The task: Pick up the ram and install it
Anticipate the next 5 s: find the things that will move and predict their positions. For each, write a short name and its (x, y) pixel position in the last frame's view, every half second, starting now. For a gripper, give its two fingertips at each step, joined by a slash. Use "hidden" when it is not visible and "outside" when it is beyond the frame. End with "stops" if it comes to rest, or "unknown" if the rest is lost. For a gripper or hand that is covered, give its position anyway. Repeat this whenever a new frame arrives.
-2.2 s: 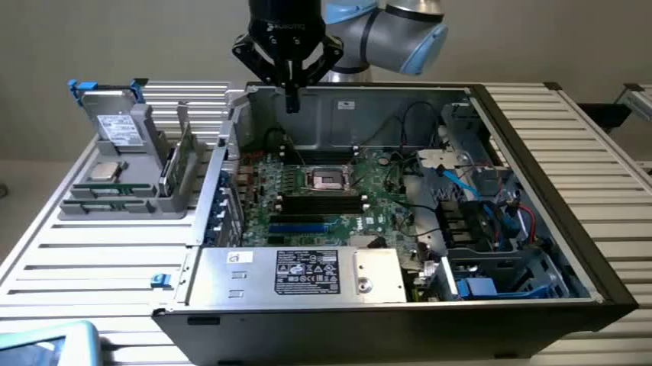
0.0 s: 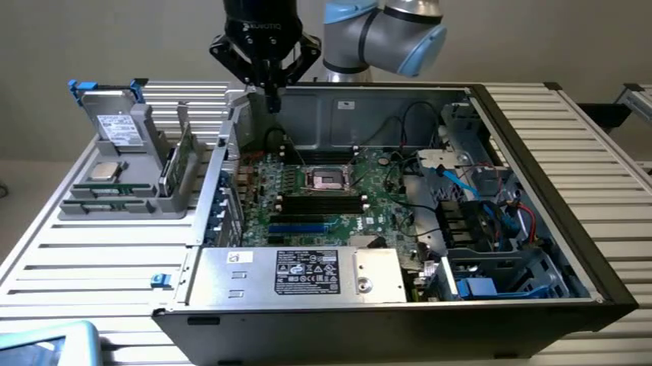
gripper: (275, 108)/(275, 108) (259, 108)/(258, 108) (243, 108)/(243, 108) (230, 108)/(229, 108) (215, 108)/(215, 108) (199, 107)/(198, 107) (182, 105)/(182, 105) (166, 105)/(166, 105) (151, 104)/(150, 104) (136, 104)/(135, 104) (120, 106)/(120, 106)

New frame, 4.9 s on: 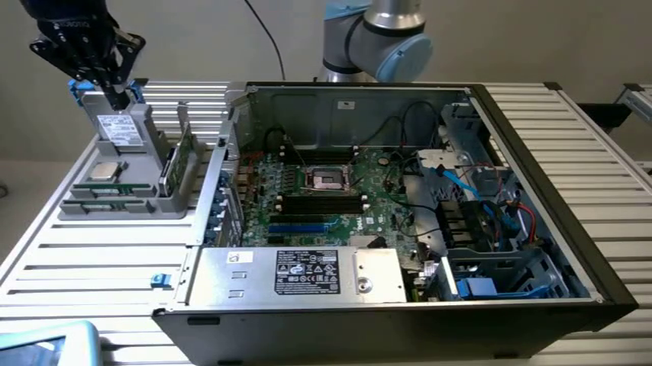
gripper: (123, 105)/(123, 105) (109, 109)/(108, 109) (95, 114)/(94, 114) (80, 117)/(80, 117) (78, 119)/(77, 118) stops

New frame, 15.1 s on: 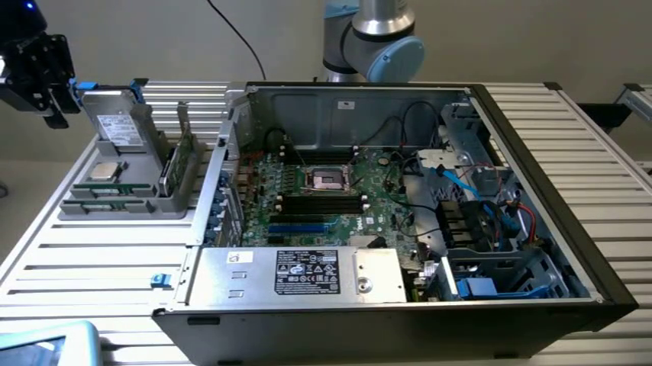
gripper: (72, 114)/(62, 126) (73, 118)/(62, 131) (81, 123)/(70, 136) (85, 128)/(75, 141) (87, 134)/(77, 148) (88, 140)/(79, 154) (92, 147)/(82, 161) (96, 152)/(87, 166) (98, 157)/(89, 171) (99, 164)/(90, 178) (103, 168)/(94, 183)

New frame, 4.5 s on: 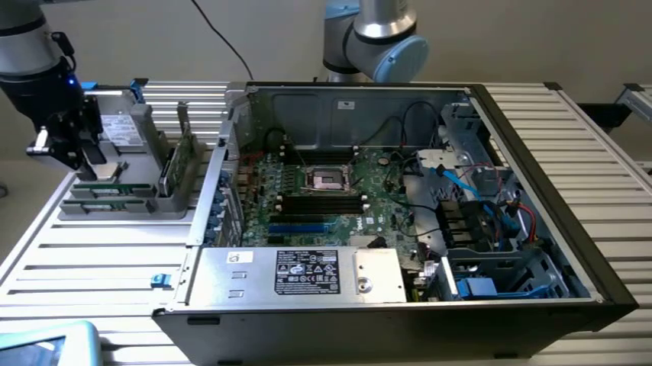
gripper: (99, 164)/(90, 178) (103, 168)/(94, 183) (105, 172)/(97, 186) (108, 176)/(100, 190) (110, 179)/(102, 194) (112, 184)/(104, 199) (114, 188)/(106, 203) (116, 192)/(108, 206) stops

